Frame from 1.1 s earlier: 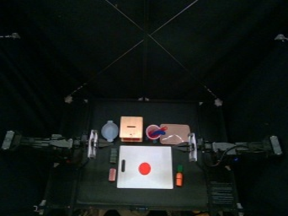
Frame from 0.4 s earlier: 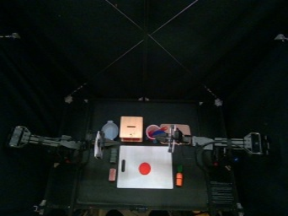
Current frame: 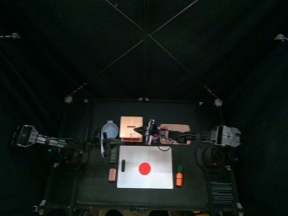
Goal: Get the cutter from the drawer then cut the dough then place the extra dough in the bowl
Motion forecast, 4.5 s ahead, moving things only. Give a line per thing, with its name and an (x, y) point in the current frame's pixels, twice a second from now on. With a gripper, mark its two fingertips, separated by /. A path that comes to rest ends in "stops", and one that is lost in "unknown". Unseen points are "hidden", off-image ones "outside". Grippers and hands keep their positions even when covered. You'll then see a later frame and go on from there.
left gripper: (124, 143)/(124, 142) (125, 144)/(125, 142) (130, 143)/(129, 142) (132, 143)/(131, 141) (133, 142)/(131, 139) (132, 142)/(131, 139) (133, 141)/(132, 139) (132, 141)/(132, 140) (132, 143)/(132, 142) (133, 145)/(132, 144)
right gripper: (134, 130)/(134, 129) (126, 126)/(126, 125) stops

